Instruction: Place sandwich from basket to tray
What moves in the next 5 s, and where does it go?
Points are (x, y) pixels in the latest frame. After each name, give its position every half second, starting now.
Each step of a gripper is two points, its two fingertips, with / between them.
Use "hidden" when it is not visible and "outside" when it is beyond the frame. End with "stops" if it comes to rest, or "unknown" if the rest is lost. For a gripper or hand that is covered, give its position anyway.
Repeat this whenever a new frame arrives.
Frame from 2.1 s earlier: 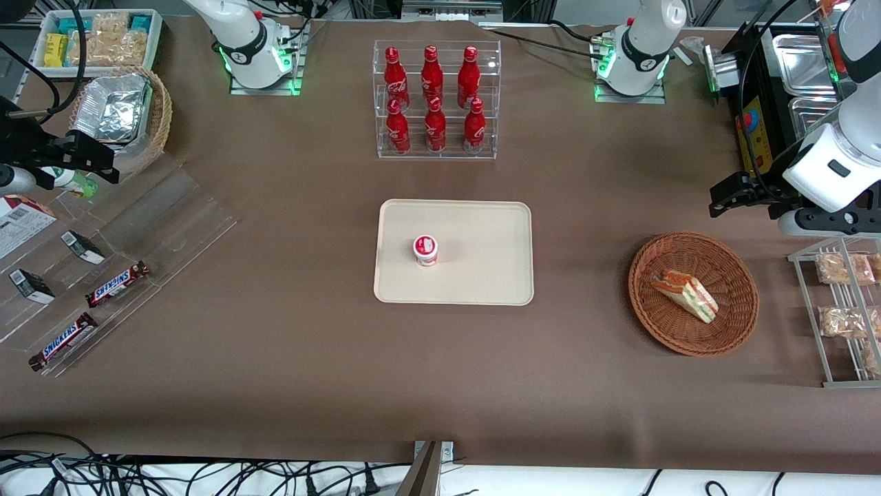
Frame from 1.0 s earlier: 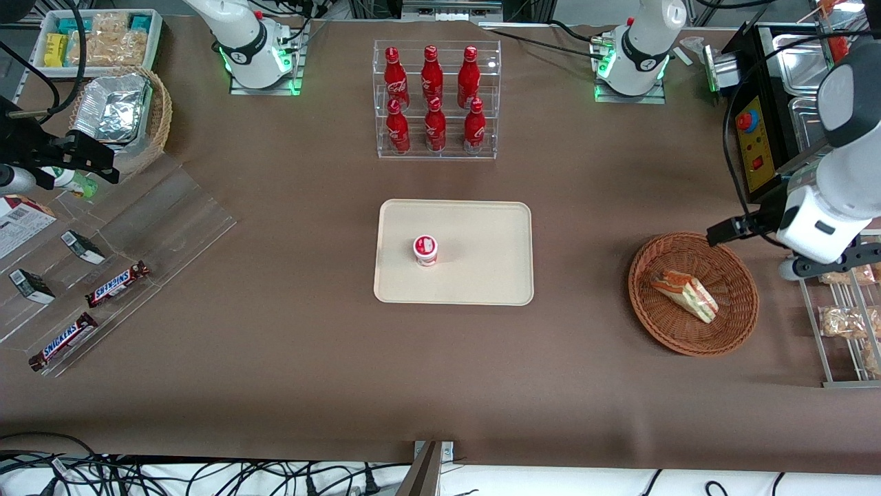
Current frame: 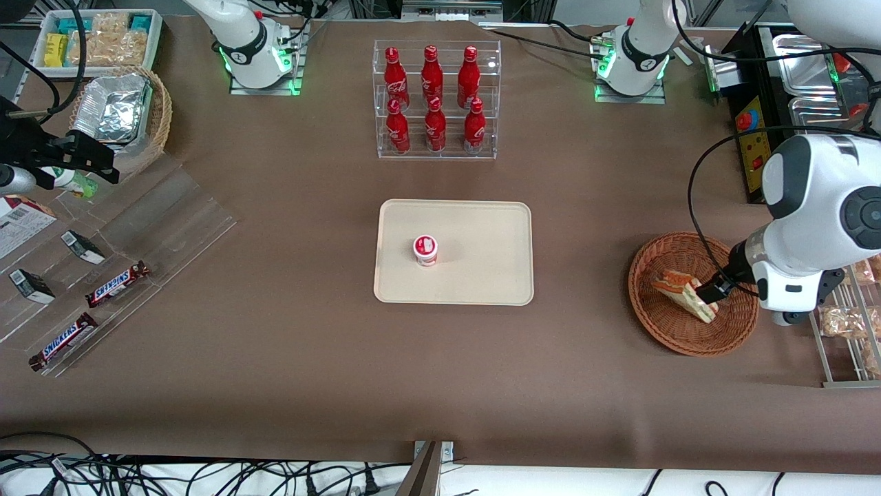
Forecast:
wrapped triangular sandwich: (687, 295) (687, 295) (687, 295) (687, 295) (687, 295) (700, 291) (731, 276) (707, 261) (655, 251) (602, 241) (548, 231)
gripper: (702, 292)/(733, 262) (692, 301)/(719, 271) (684, 309)/(710, 281) (669, 304)/(694, 278) (677, 297)/(691, 283) (694, 292)/(703, 284) (725, 271)/(733, 266) (706, 252)/(717, 250) (638, 229)/(649, 230) (581, 203)/(591, 204) (539, 207)/(549, 208)

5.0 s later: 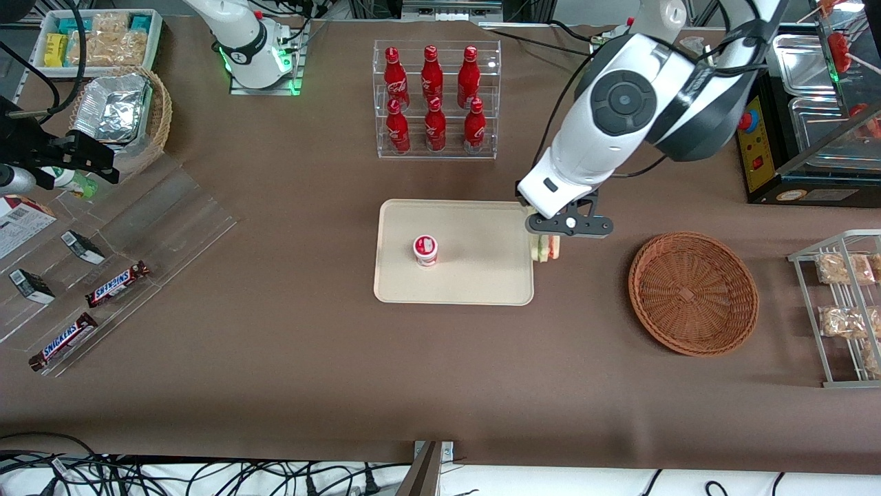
wrapped triangular sandwich: (545, 230) (516, 234) (499, 236) (491, 239) stops
gripper: (538, 208)/(547, 209) (506, 216)/(515, 217) (494, 222)/(502, 223) (486, 226)/(494, 227) (487, 232)/(495, 233) (480, 234)/(501, 235) (481, 241)/(520, 239) (518, 251)/(561, 242) (584, 260)/(631, 245) (629, 238)/(680, 227) (694, 189)/(750, 186)

